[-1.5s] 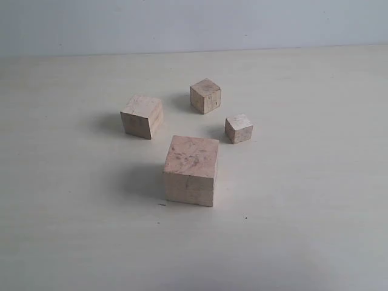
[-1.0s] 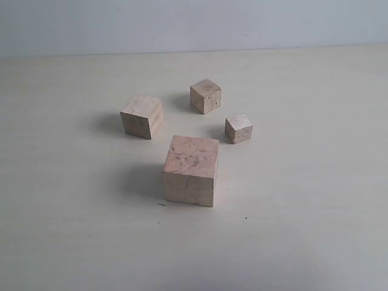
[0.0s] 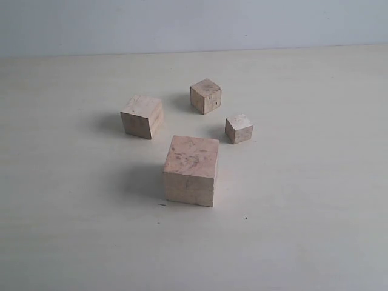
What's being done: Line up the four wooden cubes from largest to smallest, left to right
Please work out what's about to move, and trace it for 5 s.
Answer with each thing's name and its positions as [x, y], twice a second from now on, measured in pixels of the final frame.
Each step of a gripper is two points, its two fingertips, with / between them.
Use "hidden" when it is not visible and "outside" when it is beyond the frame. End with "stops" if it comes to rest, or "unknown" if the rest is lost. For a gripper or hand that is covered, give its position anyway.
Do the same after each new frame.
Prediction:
robot's right gripper: outside outside [288, 119]/[288, 119] [260, 83]/[260, 83] [194, 101]/[213, 90] [158, 136]/[181, 101] [174, 168]/[185, 126] [172, 175]/[184, 136] [170, 163]/[187, 124] [177, 175]/[195, 135] [174, 185]/[194, 148]

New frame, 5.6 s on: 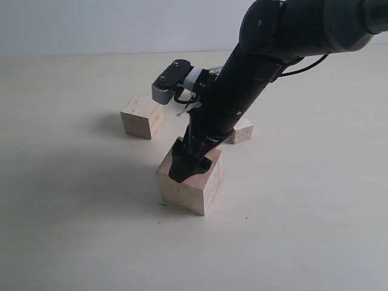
largest wooden cube: [190, 176] [191, 176] [191, 175] [192, 173] [188, 158] [164, 124] [135, 120] [126, 145] [125, 144] stops
robot's right gripper: [173, 180]/[195, 143] [164, 169]/[189, 134] [167, 179]/[189, 142] [180, 189]/[201, 149] [185, 191]/[203, 157] [145, 107]/[164, 74] [127, 150]/[126, 115] [128, 170]/[130, 134] [120, 163]/[125, 128] [119, 163]/[126, 126] [111, 146]/[120, 102]

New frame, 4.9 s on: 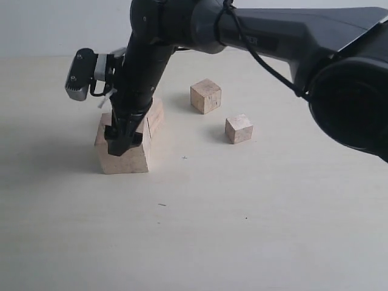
second-largest wooden cube: [142, 116] [142, 116] [142, 116] [142, 116] [142, 116] [142, 116] [142, 116] [142, 116] [142, 116] [142, 116] [135, 100]
robot's right gripper: [114, 155]/[123, 112] [116, 90]/[135, 47] [145, 43]/[183, 26] [115, 52]/[123, 53] [131, 61]/[132, 61] [136, 80]/[147, 82] [108, 69]/[162, 78] [119, 88]/[167, 103] [128, 91]/[171, 109] [122, 91]/[164, 111] [128, 102]/[163, 118]

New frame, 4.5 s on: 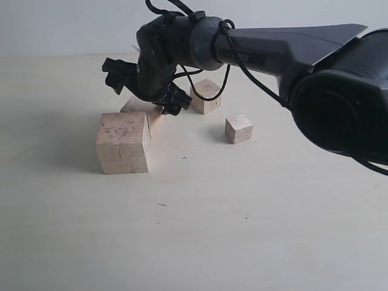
second-largest wooden cube: [142, 116] [135, 100] [128, 83] [147, 64] [177, 75] [186, 101] [187, 127] [182, 144] [176, 147] [172, 146] [170, 146]
robot's right gripper: [122, 91]/[164, 111] [128, 102]/[163, 118] [113, 75]/[145, 91] [120, 48]/[157, 40] [163, 89]/[188, 68] [178, 102]/[183, 77] [180, 142]/[177, 116] [175, 156]/[171, 130] [171, 159]/[167, 132] [166, 158]/[164, 132] [165, 158]/[163, 131]

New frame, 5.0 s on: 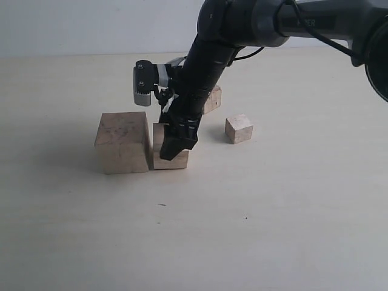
second-largest wooden cube: [170, 146] [170, 147] [170, 149] [170, 149] [165, 148] stops
second-smallest wooden cube: [206, 96] hidden hidden hidden hidden hidden [206, 96] [206, 96] [206, 96] [207, 90] [212, 79]
robot's right gripper: [165, 158]/[163, 131] [164, 142]/[169, 113] [200, 139]/[203, 128] [198, 155]/[202, 145] [186, 154]/[191, 144] [187, 152]/[192, 142] [218, 78]/[225, 71] [203, 82]/[233, 62] [193, 93]/[223, 75] [202, 106]/[222, 94] [209, 87]/[224, 68]

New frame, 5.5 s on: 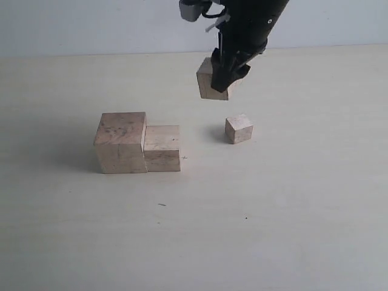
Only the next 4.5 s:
second-smallest wooden cube: [218, 78] [215, 135] [203, 149] [199, 149] [193, 147] stops
robot's right gripper: [216, 90]/[228, 69] [218, 145]/[218, 121] [209, 160]/[208, 138] [205, 162]/[202, 139] [199, 160]/[197, 138] [198, 160]/[197, 138] [195, 164]/[198, 136] [196, 124]/[206, 99] [242, 92]/[242, 92] [231, 112]/[250, 107]

